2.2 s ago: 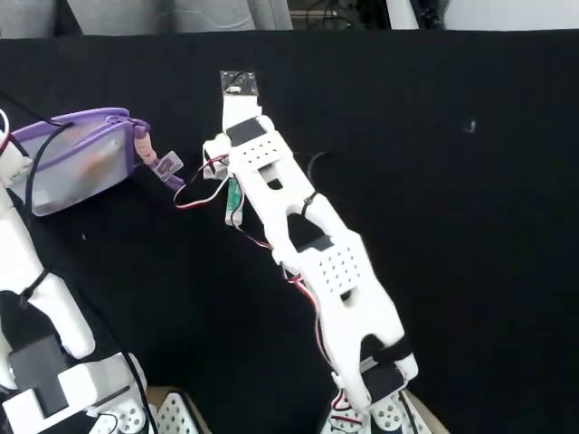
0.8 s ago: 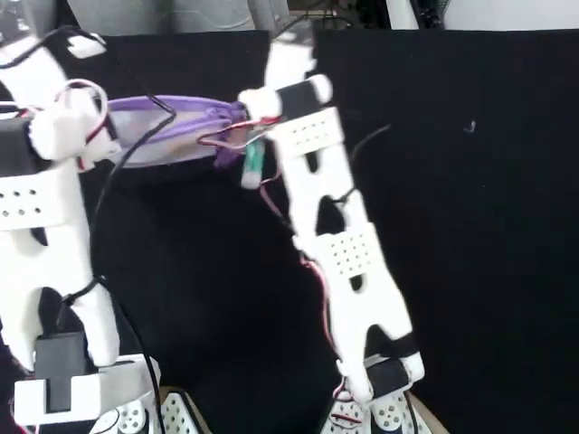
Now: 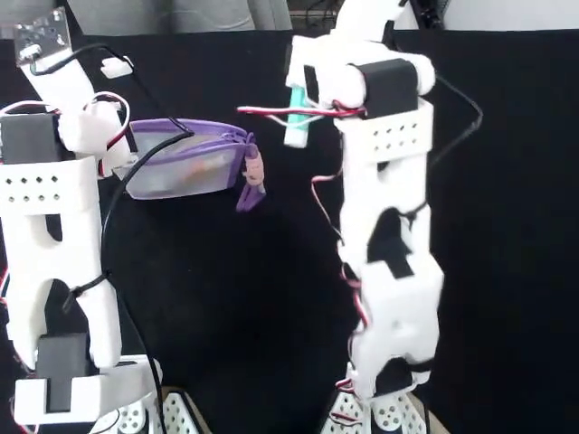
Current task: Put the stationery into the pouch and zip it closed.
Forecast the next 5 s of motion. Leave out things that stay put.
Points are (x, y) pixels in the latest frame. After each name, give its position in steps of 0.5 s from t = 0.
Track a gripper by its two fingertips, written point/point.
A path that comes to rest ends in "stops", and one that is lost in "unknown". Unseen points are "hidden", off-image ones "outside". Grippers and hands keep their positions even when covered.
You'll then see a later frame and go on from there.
purple mesh zipper pouch: (188, 158) (188, 158) (188, 158) (188, 158) (201, 159) (210, 159) (220, 161) (230, 162) (227, 162) (221, 162) (212, 162)
green and white glue stick: (300, 102) (283, 141) (283, 165) (257, 150) (220, 148) (217, 143) (217, 139) (209, 137) hidden hidden hidden
left gripper: (138, 160)/(136, 149) (138, 160)/(136, 149) (138, 160)/(136, 149) (138, 160)/(136, 149) (150, 160)/(149, 149) (159, 160)/(159, 149) (169, 162)/(170, 152) (177, 164)/(177, 153) (172, 164)/(172, 153) (168, 163)/(168, 152) (159, 160)/(158, 149)
right gripper: (289, 72)/(312, 72) (266, 93)/(295, 93) (265, 115)/(298, 112) (244, 107)/(273, 96) (202, 124)/(230, 102) (197, 132)/(227, 108) (197, 128)/(225, 105) (190, 129)/(231, 99) (212, 122)/(282, 81) (252, 113)/(328, 78) (271, 130)/(339, 102)

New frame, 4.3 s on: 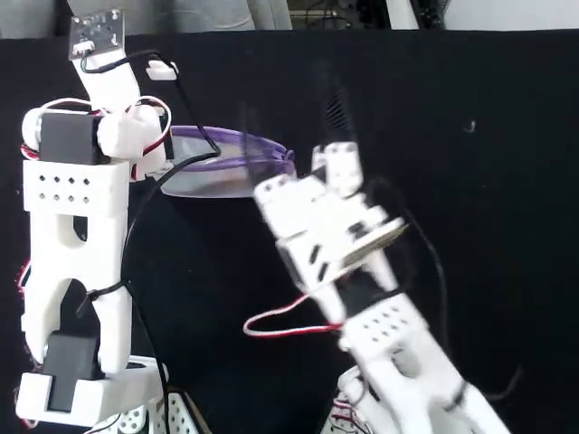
purple mesh zipper pouch: (225, 162) (216, 162) (206, 162) (203, 161) (202, 161) (203, 161) (202, 161) (202, 161) (202, 161) (201, 161) (193, 165)
left gripper: (172, 164)/(172, 153) (162, 161)/(162, 150) (153, 159)/(152, 147) (150, 158)/(149, 146) (149, 158)/(148, 146) (149, 158)/(148, 146) (149, 158)/(148, 146) (149, 158)/(148, 146) (149, 158)/(148, 146) (151, 134)/(159, 123) (127, 124)/(150, 116)
right gripper: (244, 107)/(324, 68) (264, 123)/(335, 92) (283, 140)/(346, 117) (263, 163)/(322, 133) (257, 183)/(316, 149) (256, 187)/(298, 160) (251, 179)/(280, 156) (250, 171)/(276, 152) (254, 169)/(275, 156) (252, 170)/(271, 156) (233, 149)/(252, 134)

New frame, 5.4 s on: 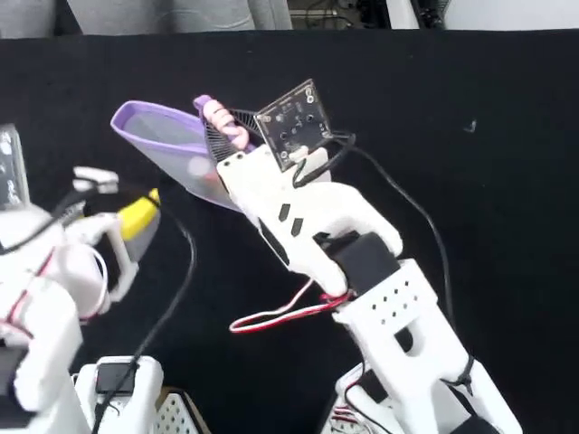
purple mesh zipper pouch: (183, 157) (165, 167) (167, 171) (168, 173) (169, 173) (170, 174) (169, 170) (168, 167) (179, 171) (191, 175) (197, 177)
left gripper: (98, 194)/(157, 190) (114, 234)/(175, 229) (140, 225)/(198, 231) (152, 214)/(207, 228) (153, 203)/(205, 225) (152, 192)/(201, 226) (154, 190)/(186, 211) (156, 188)/(172, 195) (166, 194)/(182, 199) (177, 201)/(192, 203) (184, 204)/(198, 205)
right gripper: (204, 122)/(223, 108) (168, 147)/(184, 128) (162, 152)/(179, 134) (160, 154)/(177, 136) (154, 162)/(172, 143) (145, 176)/(162, 156) (154, 167)/(171, 147) (163, 157)/(179, 139) (204, 132)/(221, 116) (245, 106)/(263, 92) (297, 76)/(315, 65)

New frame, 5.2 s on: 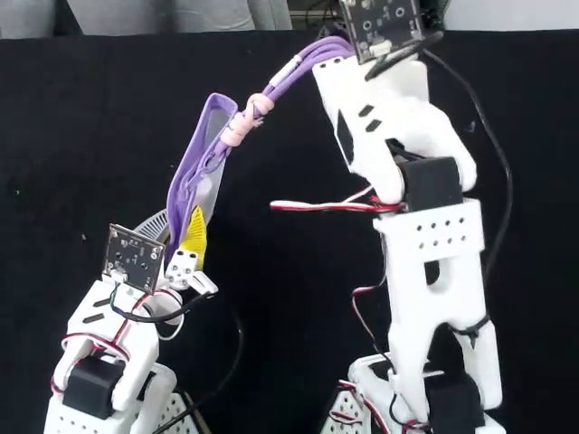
purple mesh zipper pouch: (197, 177) (194, 176) (195, 176) (188, 174) (188, 174) (184, 173) (175, 172) (175, 172) (178, 172) stops
left gripper: (184, 204)/(198, 205) (181, 204)/(195, 205) (182, 204)/(196, 205) (176, 203)/(191, 203) (175, 203)/(190, 204) (172, 202)/(187, 203) (162, 200)/(178, 201) (162, 200)/(178, 201) (165, 201)/(180, 202) (167, 202)/(182, 203) (169, 202)/(185, 203)
right gripper: (324, 61)/(342, 52) (260, 140)/(280, 116) (246, 204)/(297, 137) (220, 206)/(268, 154) (206, 205)/(257, 155) (193, 217)/(242, 167) (184, 205)/(236, 160) (179, 202)/(221, 166) (174, 201)/(204, 174) (180, 192)/(200, 173) (201, 165)/(216, 153)

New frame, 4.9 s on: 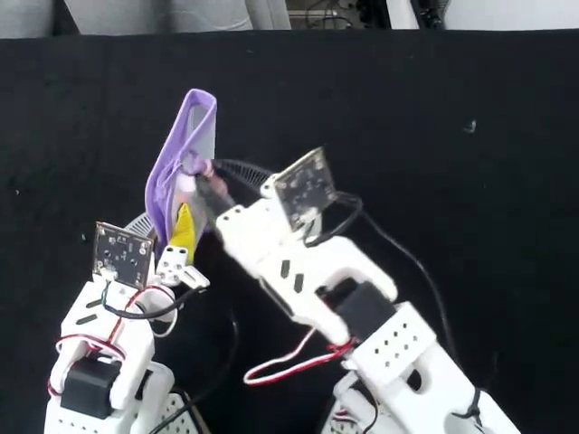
right gripper: (195, 175)/(212, 162) (224, 124)/(234, 117) (242, 124)/(251, 118) (211, 168)/(251, 141) (194, 204)/(247, 163) (175, 206)/(225, 164) (177, 194)/(214, 159) (195, 178)/(213, 153) (190, 188)/(218, 157) (185, 197)/(224, 160) (183, 201)/(226, 163)

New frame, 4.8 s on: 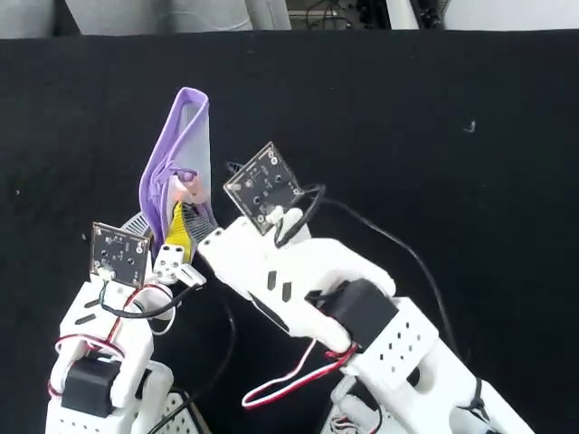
purple mesh zipper pouch: (177, 171) (184, 173) (192, 175) (196, 177) (198, 177) (201, 177) (196, 177) stops
left gripper: (164, 201)/(179, 201) (170, 203)/(185, 204) (177, 206)/(191, 207) (180, 207)/(195, 208) (183, 208)/(198, 209) (185, 208)/(199, 210) (181, 208)/(195, 209) stops
right gripper: (182, 203)/(227, 163) (186, 200)/(226, 164) (189, 197)/(224, 165) (196, 200)/(225, 176) (208, 201)/(230, 183) (225, 190)/(235, 166) (198, 224)/(215, 196) (187, 228)/(207, 193) (191, 236)/(213, 197) (192, 245)/(212, 203) (195, 237)/(211, 209)

